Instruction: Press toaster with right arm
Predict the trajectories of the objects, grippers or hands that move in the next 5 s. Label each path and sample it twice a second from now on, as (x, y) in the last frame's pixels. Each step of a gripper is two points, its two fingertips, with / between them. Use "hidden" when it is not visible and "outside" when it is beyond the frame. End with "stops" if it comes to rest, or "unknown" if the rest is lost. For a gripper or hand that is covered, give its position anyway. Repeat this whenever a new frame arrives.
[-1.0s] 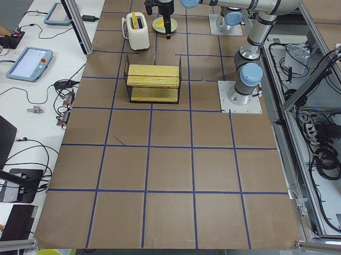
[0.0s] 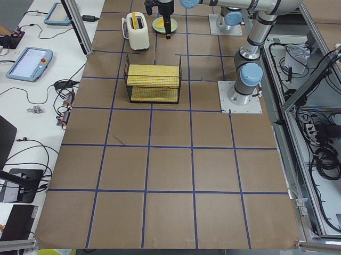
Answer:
left gripper: outside outside outside outside outside outside (132, 8)/(134, 8) (134, 12)/(136, 12) (135, 14)/(136, 14) (135, 15)/(136, 15) (135, 17)/(136, 17)

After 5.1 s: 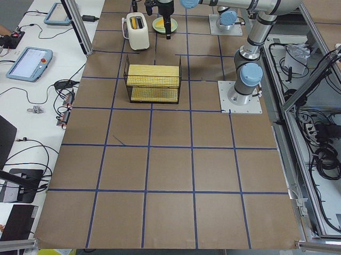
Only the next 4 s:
left gripper: (135, 18)/(136, 18) (134, 12)/(136, 12) (134, 7)/(135, 7) outside outside outside outside outside outside

